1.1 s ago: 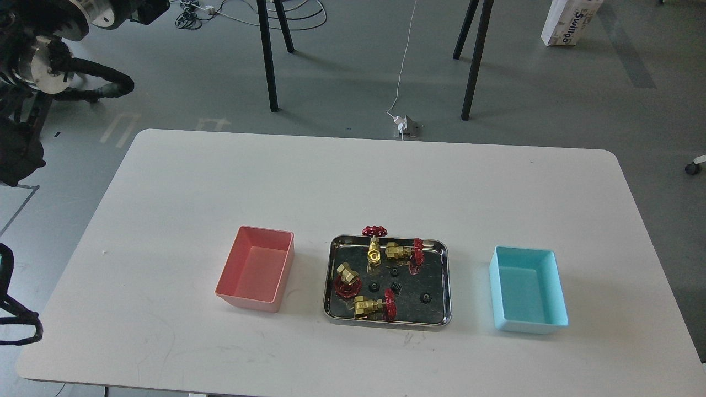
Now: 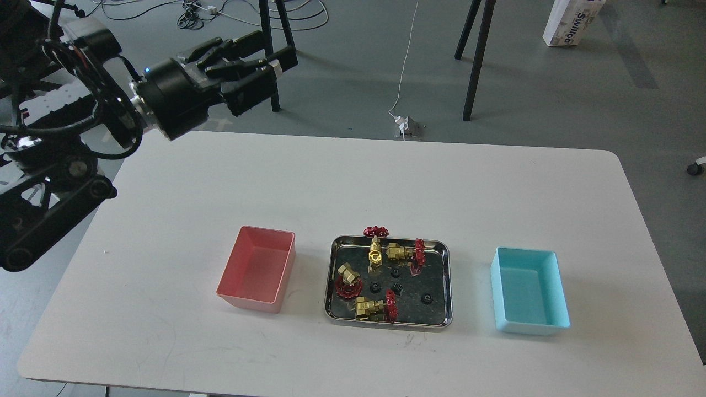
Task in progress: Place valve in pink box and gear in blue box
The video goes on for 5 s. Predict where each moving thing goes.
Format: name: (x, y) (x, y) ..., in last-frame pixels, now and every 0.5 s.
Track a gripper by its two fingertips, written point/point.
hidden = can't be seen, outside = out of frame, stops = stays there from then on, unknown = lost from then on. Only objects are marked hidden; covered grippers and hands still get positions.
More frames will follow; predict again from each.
brass valve with red handwheel: (347, 282) (347, 282) (347, 282) (347, 282) (349, 276) (342, 233) (247, 239) (253, 251) (259, 264) stops
robot's left gripper: (290, 63)/(260, 48) (324, 241)/(296, 213) (361, 268)/(333, 244) (367, 280)/(338, 259) (359, 279)/(352, 273) (349, 210)/(345, 208) (246, 235)/(242, 233) (261, 256)/(225, 241) (205, 40)/(189, 72) outside outside
robot's right gripper: outside outside outside outside outside outside outside outside (490, 31)/(520, 64) (439, 275)/(471, 246) (422, 310)/(447, 278)

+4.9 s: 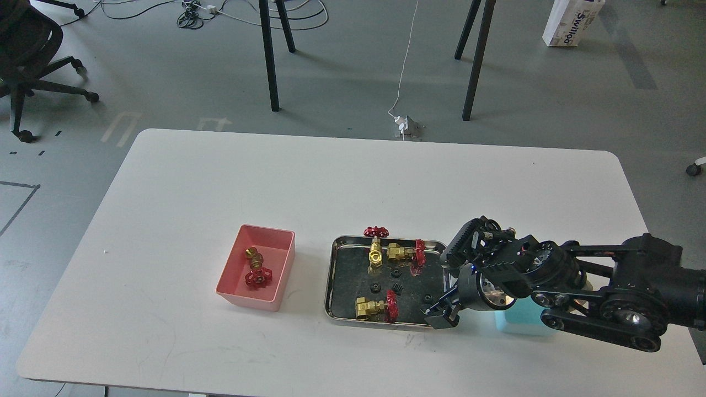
small black gear: (427, 298) (427, 298) hidden hidden hidden hidden (427, 298) (427, 298) (427, 298) (422, 280) (518, 271)
robot's right gripper: (423, 310)/(448, 277) (412, 312)/(432, 280) (409, 309)/(425, 285) (407, 306)/(418, 288) (411, 307)/(422, 292) (419, 302)/(427, 290) (429, 302)/(437, 289) (427, 303)/(436, 291) (430, 299)/(433, 295) (421, 281)/(424, 277) (524, 269)/(529, 265)

